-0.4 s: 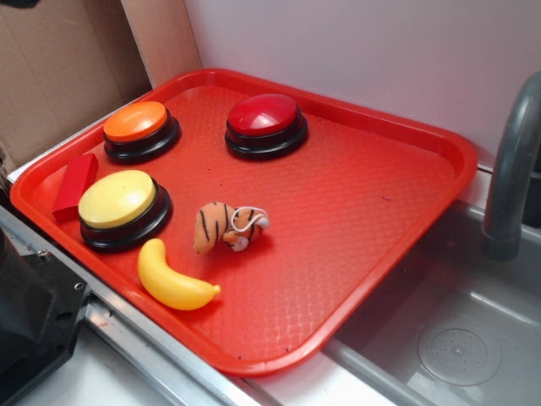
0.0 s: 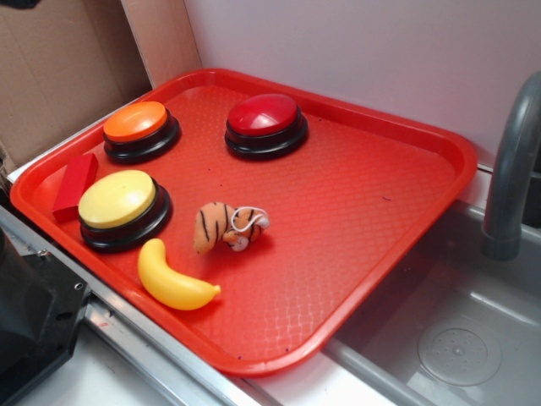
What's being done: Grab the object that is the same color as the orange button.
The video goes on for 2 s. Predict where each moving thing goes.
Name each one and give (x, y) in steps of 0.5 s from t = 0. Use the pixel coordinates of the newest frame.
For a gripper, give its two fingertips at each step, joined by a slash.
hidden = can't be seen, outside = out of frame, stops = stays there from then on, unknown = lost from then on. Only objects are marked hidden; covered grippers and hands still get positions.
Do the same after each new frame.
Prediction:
orange plush tiger: (229, 227) (229, 227) (229, 227) (224, 227) (216, 227)
robot's right gripper: outside/(27, 9) (95, 32)/(124, 63) (205, 123)/(221, 171) (238, 208)/(249, 255) (240, 224)/(244, 259)

